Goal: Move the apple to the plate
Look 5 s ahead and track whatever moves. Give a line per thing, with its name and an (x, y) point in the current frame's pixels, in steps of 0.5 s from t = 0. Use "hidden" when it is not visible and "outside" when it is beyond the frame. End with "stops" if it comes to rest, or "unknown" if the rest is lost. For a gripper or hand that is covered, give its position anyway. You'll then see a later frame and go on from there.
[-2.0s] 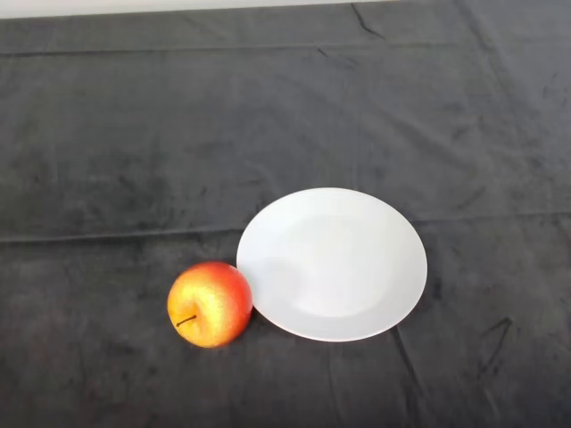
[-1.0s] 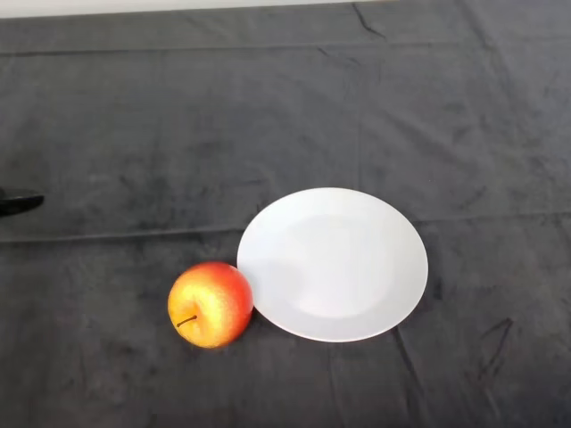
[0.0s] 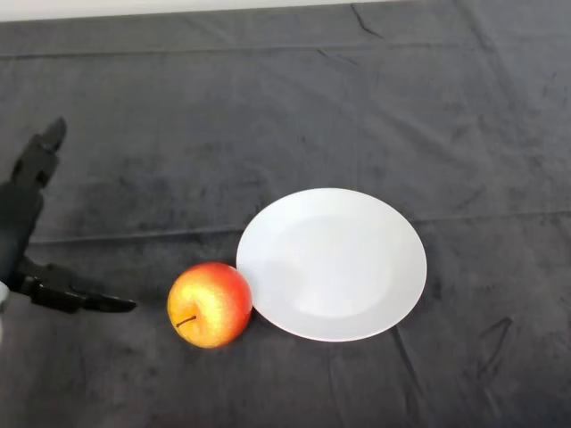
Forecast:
red and yellow apple: (210, 304) (210, 304) (210, 304) (210, 304) (210, 304) (212, 303) (220, 294) (214, 272) (252, 275) (294, 259) (311, 268)
robot's left hand: (87, 220) (115, 245) (151, 272) (185, 290) (219, 311) (234, 314) (240, 320) (237, 295) (267, 301) (305, 286) (325, 291)

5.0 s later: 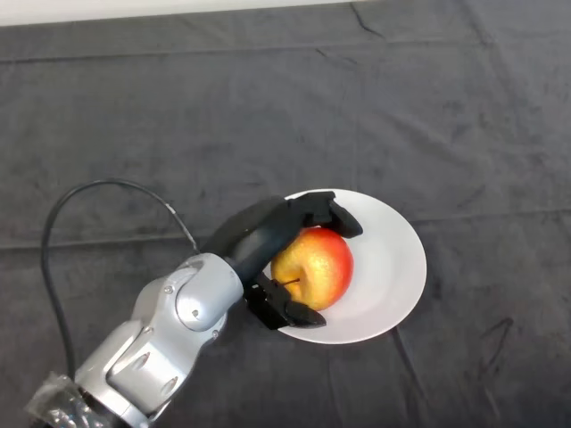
red and yellow apple: (311, 268) (314, 262) (313, 254) (313, 260) (313, 262) (312, 257) (315, 264) stops
robot's left hand: (325, 291) (328, 278) (327, 249) (286, 212) (246, 154) (164, 108) (51, 95) outside outside outside outside

